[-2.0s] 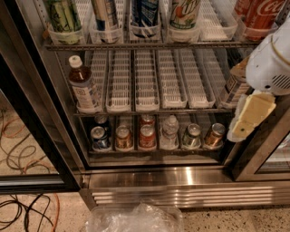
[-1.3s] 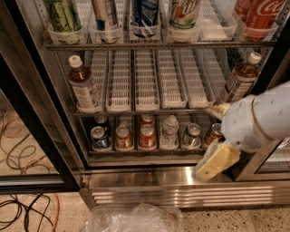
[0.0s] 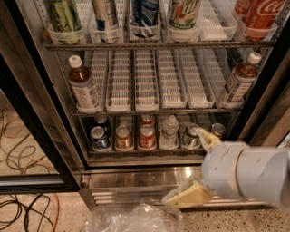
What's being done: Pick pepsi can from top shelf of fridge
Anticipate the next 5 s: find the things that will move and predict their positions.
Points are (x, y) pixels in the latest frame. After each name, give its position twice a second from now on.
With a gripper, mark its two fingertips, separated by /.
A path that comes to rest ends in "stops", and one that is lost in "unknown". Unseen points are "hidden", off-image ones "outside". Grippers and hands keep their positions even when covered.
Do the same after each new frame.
robot gripper with yellow fingers: (163, 202)/(197, 130) (150, 198)/(191, 128) (143, 189)/(190, 124) (139, 176)/(191, 119) (136, 161)/(192, 107) (131, 146)/(190, 95) (121, 136)/(184, 87) (120, 132)/(186, 86) (120, 127)/(188, 85) (74, 117)/(156, 84) (64, 111)/(151, 81)

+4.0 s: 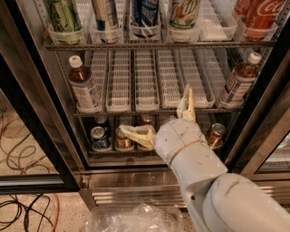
robot gripper with yellow fingers: (120, 127)/(188, 85) (74, 117)/(156, 84) (64, 111)/(151, 81) (72, 107)/(158, 79) (80, 103)/(166, 76) (86, 93)/(174, 71) (91, 80)/(177, 61) (90, 80)/(175, 61) (95, 70)/(178, 51) (98, 66)/(181, 46) (99, 64)/(180, 44)

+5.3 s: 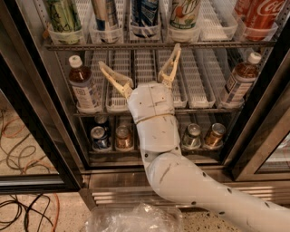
robot gripper with yellow fingers: (100, 63)/(178, 44) (108, 56)/(169, 42) (109, 55)/(168, 41) (109, 54)/(168, 40) (109, 51)/(166, 38) (112, 41)/(170, 29) (116, 25)/(175, 13) (110, 25)/(169, 13) (109, 24)/(166, 12) (110, 22)/(164, 11) (113, 20)/(160, 10)

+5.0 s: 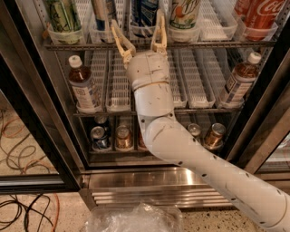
robot gripper with yellow fingers: (113, 20)/(160, 10) (113, 14)/(161, 4) (114, 12)/(163, 3) (117, 12)/(165, 4) (118, 10)/(167, 4) (120, 9)/(170, 4) (120, 6)/(169, 2) (120, 2)/(169, 0) (119, 0)/(170, 0) (123, 0)/(167, 0) (125, 0)/(163, 0)

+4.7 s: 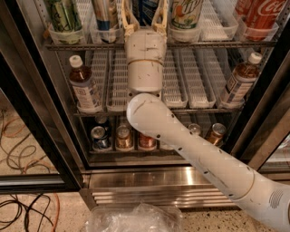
blue Pepsi can: (145, 15) (144, 14) (144, 14) (145, 13) (145, 12) (146, 9) (146, 5) (147, 5) (149, 8) (150, 7) (149, 2)

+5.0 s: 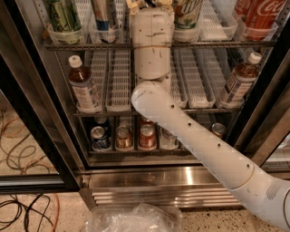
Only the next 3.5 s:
blue Pepsi can: (149, 2) (151, 7) (152, 11) (153, 17) (152, 29) (151, 61) (150, 68) (145, 69)
robot gripper with yellow fingers: (126, 0)/(169, 0) (127, 0)/(171, 0) (128, 0)/(173, 0) (128, 4)/(175, 0) (127, 22)/(175, 13) (126, 57)/(173, 44) (124, 66)/(172, 52) (120, 67)/(166, 52)

